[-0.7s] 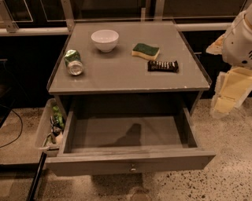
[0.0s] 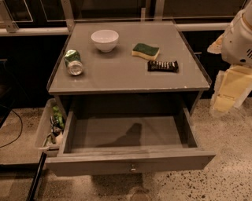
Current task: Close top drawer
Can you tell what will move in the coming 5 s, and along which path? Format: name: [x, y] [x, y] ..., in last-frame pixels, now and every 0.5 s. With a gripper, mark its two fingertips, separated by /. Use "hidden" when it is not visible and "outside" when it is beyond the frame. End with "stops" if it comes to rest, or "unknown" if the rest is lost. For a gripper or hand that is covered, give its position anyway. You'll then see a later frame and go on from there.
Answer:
gray wooden drawer: [130, 134] [130, 134] [130, 134] [130, 134] [130, 134] [130, 134] [130, 134] [130, 133] [130, 132] [130, 131] [129, 129]
robot gripper with yellow fingers: [207, 50]/[216, 114] [204, 71]/[215, 139] [198, 109]/[210, 167] [198, 142]/[201, 163] [197, 155]/[198, 160] [190, 163]/[191, 166] [181, 164]/[181, 168] [171, 164]/[171, 167] [167, 163]/[167, 167] [166, 161]/[167, 170] [164, 155]/[165, 177]

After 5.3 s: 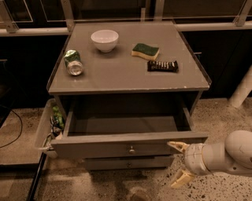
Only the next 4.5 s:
gray wooden drawer: [129, 122] [129, 119] [128, 114] [128, 109] [128, 108] [128, 107] [128, 105] stops
robot gripper with yellow fingers: [167, 143]/[171, 186] [162, 138]/[161, 154] [160, 131]/[160, 136] [160, 126]/[160, 129] [161, 126]/[161, 130] [162, 123]/[162, 136] [164, 112]/[167, 152] [170, 111]/[173, 155] [177, 110]/[180, 158] [189, 107]/[195, 159]

